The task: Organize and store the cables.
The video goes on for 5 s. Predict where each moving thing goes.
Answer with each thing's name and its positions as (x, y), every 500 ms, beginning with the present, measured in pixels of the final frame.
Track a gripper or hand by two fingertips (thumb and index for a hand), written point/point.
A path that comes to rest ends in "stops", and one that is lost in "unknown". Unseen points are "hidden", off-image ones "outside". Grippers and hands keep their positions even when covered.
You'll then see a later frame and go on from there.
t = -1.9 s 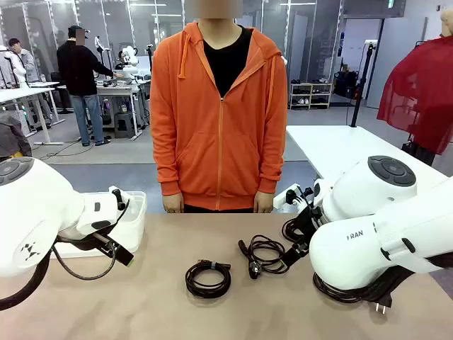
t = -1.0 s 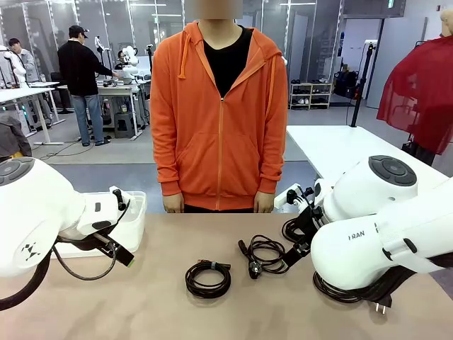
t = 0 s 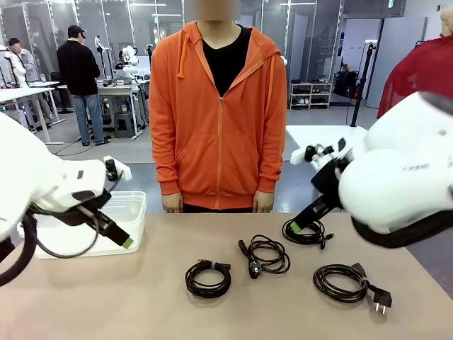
black power cord: (265, 256) (265, 256) (265, 256) (265, 256) (265, 256) (262, 237) (255, 206) (249, 174) (258, 162) (271, 155) (278, 152)
hand on the left: (181, 211)/(177, 216) (181, 211)/(177, 216) (181, 211)/(177, 216) (178, 212)/(175, 217) (174, 213)/(170, 219) (178, 212)/(175, 218) (188, 209)/(185, 215) (198, 207)/(195, 212) (225, 182)/(223, 190) (256, 152)/(256, 165) (275, 141)/(276, 150)
hand on the right: (255, 211)/(259, 215) (254, 211)/(258, 215) (253, 210)/(258, 215) (251, 208)/(255, 212) (248, 200)/(251, 207) (248, 188)/(252, 196) (250, 173)/(256, 180) (252, 158)/(259, 165) (259, 148)/(267, 155) (268, 139)/(275, 147) (272, 135)/(279, 142)
robot's left gripper: (127, 240)/(106, 222) (72, 203)/(52, 185) (30, 187)/(8, 172) (2, 179)/outside outside stops
robot's right gripper: (322, 210)/(298, 225) (364, 175)/(341, 188) (408, 165)/(382, 176) (438, 180)/(412, 190) stops

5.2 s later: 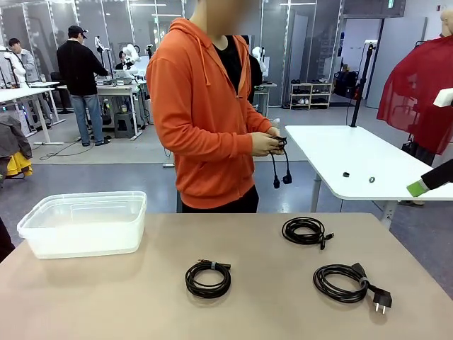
black power cord: (279, 152) (294, 164) (290, 140) (296, 143) (298, 149) (303, 146) (304, 148) (306, 152) (308, 162) (314, 164) (312, 158)
hand on the left: (279, 141)/(280, 147) (285, 170)/(282, 176) (257, 207)/(253, 212) (268, 192)/(264, 199) (296, 150)/(293, 156) (305, 127)/(304, 134) (313, 132)/(311, 139) (316, 134)/(315, 142) (308, 123)/(310, 133) (311, 102)/(319, 119) (311, 107)/(321, 117)
hand on the right: (273, 135)/(280, 142) (306, 129)/(304, 135) (326, 62)/(331, 59) (332, 82)/(338, 82) (313, 105)/(319, 105) (314, 115)/(324, 114) (316, 121)/(323, 123) (316, 123)/(323, 127) (314, 113)/(324, 115) (311, 110)/(318, 116) (310, 111)/(315, 117)
robot's left gripper: outside (16, 187)/outside (23, 189)/(0, 172) stops
robot's right gripper: (440, 181)/(413, 190) (440, 181)/(413, 190) (440, 181)/(413, 190) (440, 181)/(413, 190) (440, 181)/(413, 190) (433, 190)/(404, 198) (433, 205)/(395, 207) (430, 212)/(391, 213) (415, 223)/(376, 224) (407, 243)/(368, 242) (400, 262)/(362, 260)

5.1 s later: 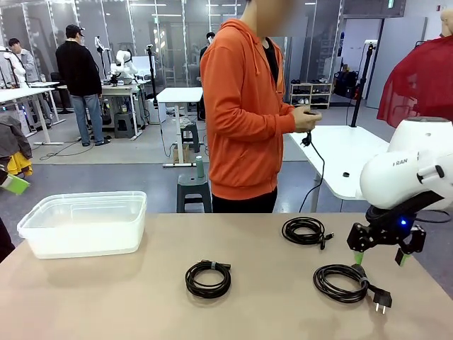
black power cord with grey strap: (351, 285) (351, 285) (351, 285) (351, 285) (351, 285) (351, 284) (351, 283) (352, 268) (352, 258) (352, 258) (328, 256)
black power cord: (311, 157) (294, 152) (293, 148) (292, 143) (296, 140) (304, 138) (312, 136) (311, 138) (308, 146) (307, 137) (306, 130)
hand on the left: (311, 108)/(321, 117) (311, 129)/(312, 141) (310, 119)/(314, 132) (310, 109)/(315, 123) (311, 105)/(316, 118) (312, 103)/(316, 114) (312, 101)/(317, 110) (308, 99)/(322, 114) (306, 128)/(309, 139) (308, 125)/(308, 133) (310, 119)/(311, 126)
hand on the right: (309, 111)/(314, 118) (307, 121)/(314, 128) (307, 115)/(313, 121) (307, 109)/(312, 113) (308, 106)/(314, 110) (310, 106)/(316, 110) (313, 106)/(319, 109) (303, 109)/(309, 114) (301, 123)/(307, 129) (305, 118)/(310, 126) (309, 106)/(313, 116)
robot's right gripper: (397, 264)/(359, 262) (394, 266)/(357, 263) (392, 273)/(355, 270) (385, 283)/(350, 281) (379, 290)/(351, 287) (369, 288)/(359, 287) (368, 286)/(361, 286) (369, 265)/(362, 264) (371, 252)/(363, 252) (371, 253)/(363, 253) (366, 253)/(359, 253)

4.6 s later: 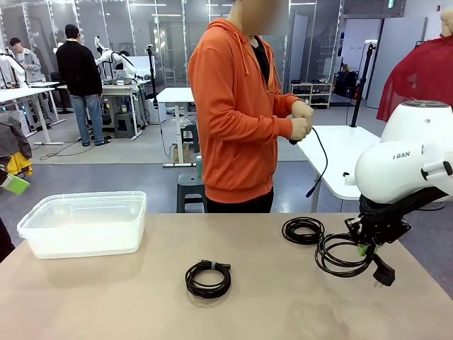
black power cord with grey strap: (352, 258) (322, 256) (292, 254) (246, 259) (203, 267) (180, 274) (156, 284) (137, 297) (138, 306) (140, 310) (140, 310)
black power cord: (307, 135) (305, 129) (303, 123) (304, 118) (312, 109) (309, 105) (305, 106) (303, 108) hidden hidden hidden
hand on the left: (309, 122)/(309, 130) (311, 118)/(311, 125) (312, 114)/(314, 121) outside (293, 125)/(296, 130) (298, 114)/(302, 119) (303, 106)/(307, 111) (304, 108)/(309, 112) (306, 108)/(311, 112) outside outside
hand on the right: (306, 115)/(311, 125) (309, 104)/(313, 114) (312, 92)/(315, 103) outside (316, 96)/(323, 100) (309, 98)/(315, 98) (304, 101)/(310, 99) (305, 105)/(312, 105) (303, 109)/(309, 111) (302, 112)/(307, 114) outside
robot's right gripper: (371, 253)/(363, 253) (359, 251)/(352, 251) (309, 246)/(302, 247) (261, 252)/(253, 253) (216, 255)/(209, 257) (197, 259)/(191, 262) (168, 276)/(160, 277) (153, 292)/(145, 294) (157, 295)/(140, 297) (165, 293)/(138, 297) (170, 285)/(133, 290)

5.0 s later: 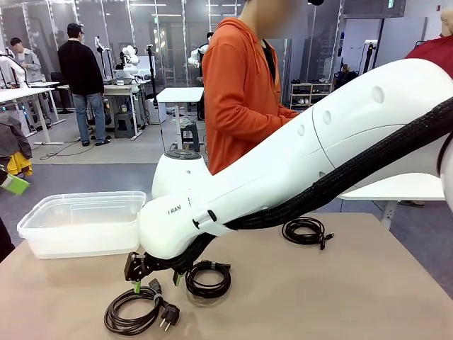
black power cord: hidden hidden hidden hidden (289, 128) (277, 124) (281, 117) (296, 119) (307, 122) hidden (311, 138)
hand on the left: outside outside outside outside (298, 120)/(301, 126) (287, 118)/(291, 128) (292, 115)/(295, 126) (306, 118)/(309, 125) (316, 129)/(317, 135) (330, 155)/(332, 158) (331, 162)/(336, 163)
hand on the right: outside outside outside outside (293, 118)/(298, 121) (278, 113)/(287, 113) (278, 110)/(288, 110) (296, 113)/(304, 115) (309, 116)/(316, 120) outside (311, 131)/(318, 136)
robot's left gripper: (25, 188)/(3, 172) (25, 188)/(3, 172) (25, 188)/(3, 172) (25, 188)/(3, 172) (25, 188)/(3, 172) (25, 188)/(3, 172) (25, 188)/(3, 172) (25, 188)/(3, 172) (26, 189)/(5, 173) (80, 219)/(51, 210) (114, 245)/(86, 236)
robot's right gripper: (170, 285)/(133, 290) (177, 269)/(140, 278) (212, 237)/(178, 247) (261, 218)/(231, 228) (322, 207)/(296, 218) (358, 204)/(335, 215) (390, 204)/(367, 216) stops

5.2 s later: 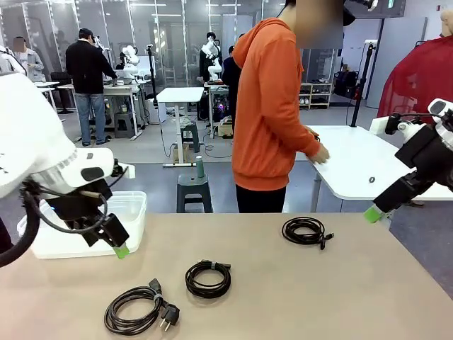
black power cord: (311, 138) (315, 137) (297, 137) (292, 137) (288, 136) (284, 136) (288, 140) (289, 141) (289, 140) stops
hand on the left: (323, 157)/(327, 160) (322, 131)/(321, 142) (300, 133)/(301, 143) (295, 131)/(295, 140) (290, 129)/(289, 137) (285, 127)/(282, 135) (292, 128)/(291, 136) (295, 130)/(294, 138) (295, 129)/(295, 137) (296, 127)/(295, 134) (296, 126)/(295, 132)
hand on the right: (311, 131)/(318, 136) (311, 128)/(317, 133) (299, 129)/(306, 134) (295, 129)/(302, 136) (292, 129)/(298, 138) (289, 130)/(293, 140) (295, 127)/(301, 138) stops
robot's left gripper: (123, 252)/(96, 240) (145, 260)/(120, 246) (154, 264)/(130, 250) (154, 263)/(130, 250) (154, 264)/(130, 250) (151, 276)/(126, 262) (143, 287)/(120, 270) (136, 297)/(121, 273) (137, 295)/(121, 273) (150, 295)/(127, 279) (171, 286)/(135, 286)

